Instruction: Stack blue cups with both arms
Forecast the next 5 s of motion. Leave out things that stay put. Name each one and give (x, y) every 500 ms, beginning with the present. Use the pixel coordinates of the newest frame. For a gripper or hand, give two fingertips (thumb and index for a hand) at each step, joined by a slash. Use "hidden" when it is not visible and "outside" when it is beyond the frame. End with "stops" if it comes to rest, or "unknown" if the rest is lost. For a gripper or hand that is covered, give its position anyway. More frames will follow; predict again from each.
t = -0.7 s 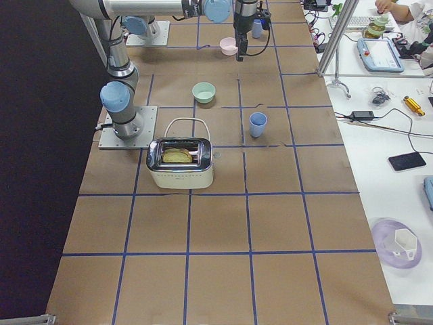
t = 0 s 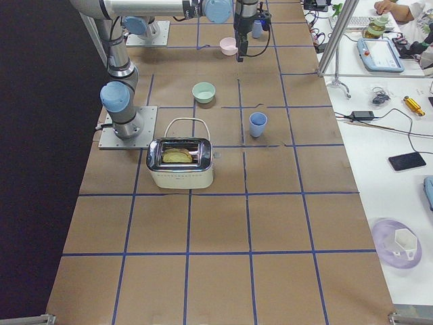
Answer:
blue cup: (258, 125) (258, 125) (258, 125) (258, 125) (258, 125) (257, 116) (256, 105) (255, 94) (253, 89) (251, 86) (251, 82)
blue cup: (257, 27) hidden hidden hidden (257, 27) hidden hidden hidden hidden hidden (262, 64)
person's hand: (380, 14)/(376, 12) (375, 14)/(369, 12) stops
robot's left gripper: outside outside outside outside/(251, 5) (258, 8)/(259, 17) (258, 18)/(260, 27) (257, 24)/(258, 30) (258, 25)/(258, 26) (263, 28)/(263, 29) (265, 50)/(265, 50) (261, 59)/(261, 60)
robot's right gripper: (238, 48)/(240, 62) (249, 64)/(251, 78) (262, 92)/(266, 108) (262, 111)/(266, 127) (254, 121)/(258, 136) (254, 125)/(256, 134) (263, 123)/(263, 124) (259, 96)/(259, 97) (254, 88)/(254, 88) stops

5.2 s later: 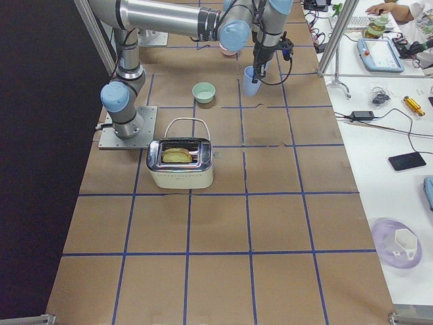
blue cup: (252, 81) (254, 72) (259, 60) (265, 48) (267, 41) (263, 41) (263, 47) (264, 52) (264, 57) stops
person's hand: (373, 14)/(366, 12) (373, 14)/(367, 12) (376, 13)/(370, 10) (379, 11)/(375, 9) (381, 11)/(377, 9) (381, 12)/(376, 9) (382, 11)/(377, 9) stops
robot's left gripper: (261, 58)/(261, 61) (260, 42)/(262, 51) (249, 12)/(249, 22) outside outside stops
robot's right gripper: (254, 81)/(254, 82) (255, 72)/(255, 73) (259, 60)/(259, 61) (265, 45)/(265, 45) (265, 37)/(265, 37) (262, 40)/(262, 40) (262, 46)/(262, 46) (263, 50)/(263, 50) (268, 48)/(267, 52) (268, 35)/(265, 47) (251, 42)/(249, 55)

